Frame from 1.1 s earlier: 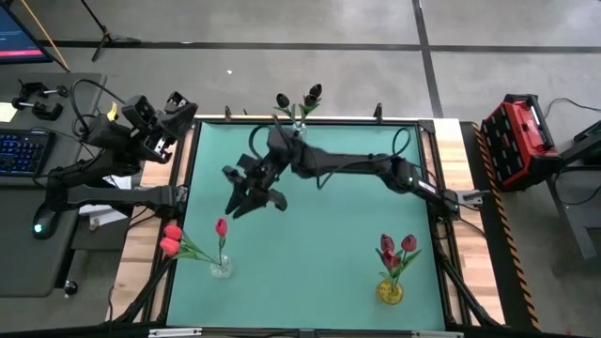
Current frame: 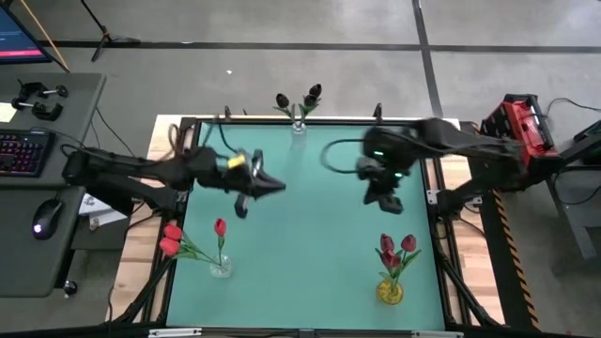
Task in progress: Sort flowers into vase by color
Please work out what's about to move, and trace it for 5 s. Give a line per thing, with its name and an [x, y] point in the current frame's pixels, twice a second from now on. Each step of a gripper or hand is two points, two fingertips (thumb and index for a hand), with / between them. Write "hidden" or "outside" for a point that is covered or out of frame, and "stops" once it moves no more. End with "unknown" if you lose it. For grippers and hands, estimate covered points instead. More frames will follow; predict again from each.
robot's left gripper: [285, 184]/[285, 184] [255, 187]/[255, 187] [245, 193]/[245, 193] [245, 191]/[245, 191] [245, 181]/[245, 181] [247, 184]/[247, 184] [243, 181]/[243, 181] [229, 170]/[229, 170] [231, 173]/[231, 173] [236, 194]/[236, 194] [238, 196]/[238, 196]
robot's right gripper: [364, 204]/[364, 204] [373, 199]/[373, 199] [372, 193]/[372, 193] [388, 209]/[388, 209] [390, 199]/[390, 199] [379, 203]/[379, 203] stops

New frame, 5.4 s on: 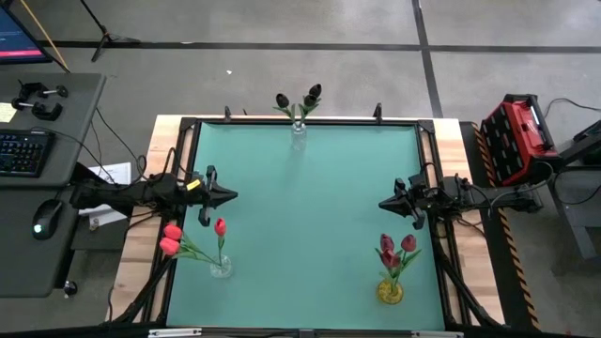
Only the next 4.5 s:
human hand: outside [16, 231]/[35, 213] [26, 223]/[44, 203] stops

